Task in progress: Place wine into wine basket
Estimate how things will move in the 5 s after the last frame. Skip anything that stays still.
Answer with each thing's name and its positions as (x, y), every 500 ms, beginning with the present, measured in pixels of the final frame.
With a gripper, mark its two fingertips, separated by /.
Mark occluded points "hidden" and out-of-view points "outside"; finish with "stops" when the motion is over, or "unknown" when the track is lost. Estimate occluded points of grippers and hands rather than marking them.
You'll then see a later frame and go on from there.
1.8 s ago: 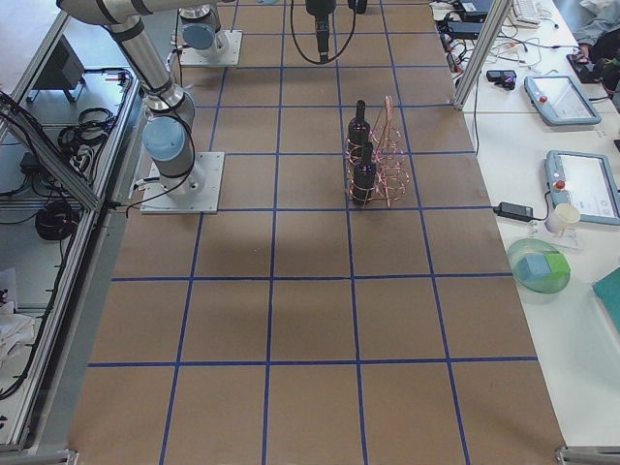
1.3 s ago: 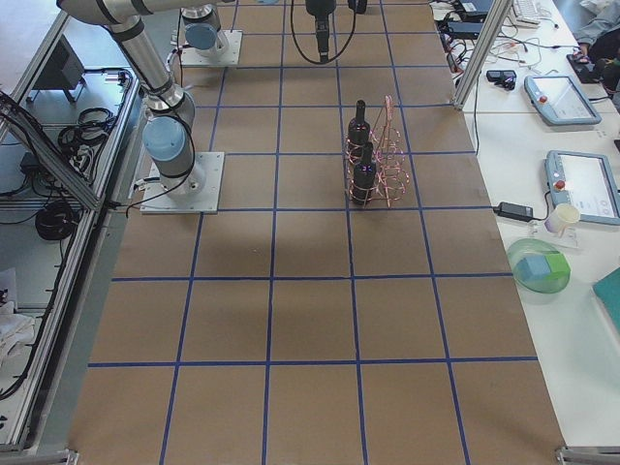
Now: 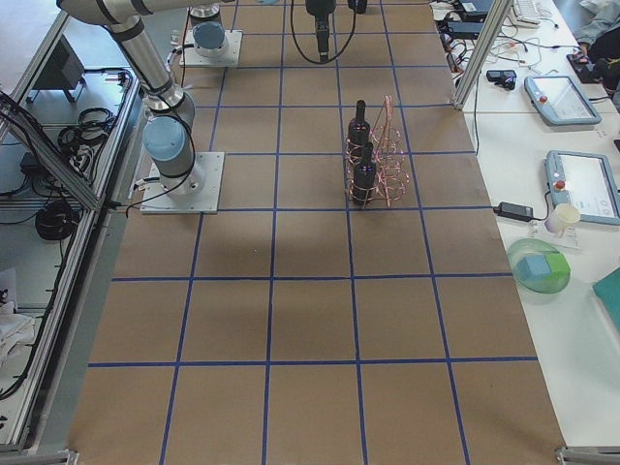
dark wine bottle: (359, 3) (359, 3) (359, 3) (359, 3) (359, 3) (359, 3) (359, 3) (359, 2) (358, 5) (354, 11) (351, 16)

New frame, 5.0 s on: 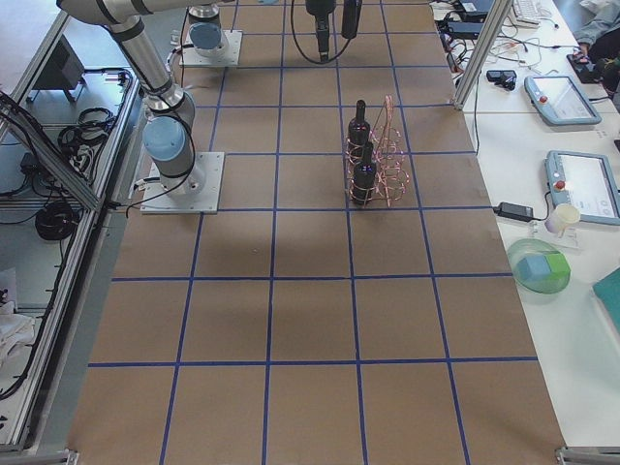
dark wine bottle: (351, 16) (337, 37) (328, 50) (322, 58) (319, 61) stops
robot's left gripper: outside (341, 10)/(343, 13) (329, 28)/(331, 31) (325, 35)/(326, 39) (329, 32)/(330, 36) (328, 34)/(329, 38) (325, 36)/(326, 41) (326, 27)/(328, 37) (328, 5)/(331, 17) outside outside
robot's right gripper: (324, 43)/(325, 62) (324, 43)/(325, 62) (324, 43)/(325, 62) (324, 43)/(325, 62) (324, 43)/(325, 62) (324, 43)/(325, 62) (324, 43)/(324, 62) (323, 42)/(324, 61) (323, 42)/(324, 61) (323, 33)/(321, 51) (326, 20)/(323, 36)

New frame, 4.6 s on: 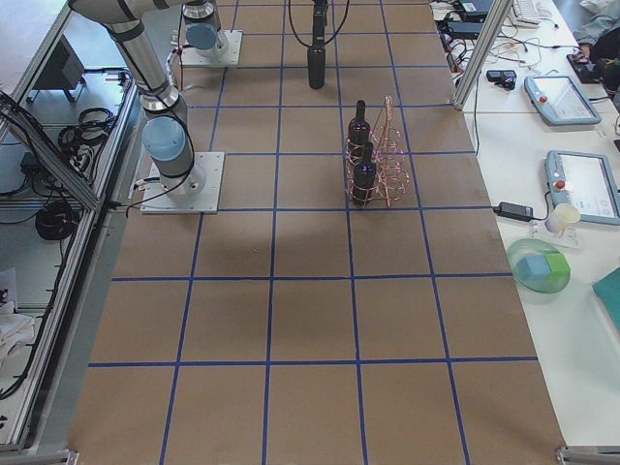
robot's right gripper: (324, 30)/(321, 48) (327, 19)/(324, 35) (326, 16)/(323, 31) (323, 20)/(321, 35) (322, 28)/(320, 42) (321, 32)/(320, 44) (320, 38)/(320, 44) stops

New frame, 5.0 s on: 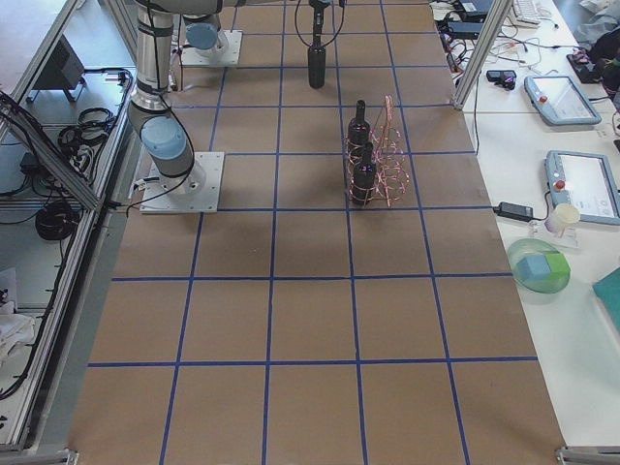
dark wine bottle: (317, 61) (321, 59) (326, 62) (332, 75) (341, 104) (352, 120) (363, 124) (373, 129) (371, 133) (368, 138) (366, 146)
robot's right gripper: (318, 37)/(317, 43) (319, 36)/(319, 41) (327, 32)/(327, 38) (334, 44)/(335, 50) (341, 74)/(343, 82) (362, 85)/(364, 92) (375, 90)/(377, 97) (377, 99)/(379, 106) (377, 107)/(379, 114) (376, 107)/(379, 114) (377, 118)/(379, 125)

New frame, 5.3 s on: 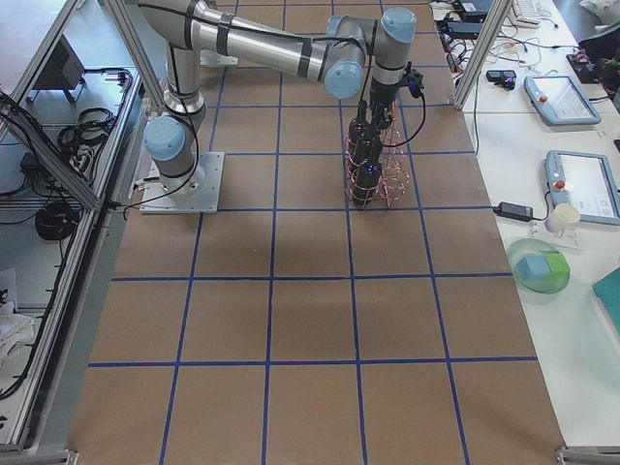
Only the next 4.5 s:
robot's right gripper: (375, 126)/(377, 133) (373, 126)/(377, 136) (369, 95)/(377, 115) (344, 59)/(347, 79) (333, 44)/(333, 62) (333, 43)/(337, 60) (338, 46)/(340, 66) (335, 47)/(336, 65) stops

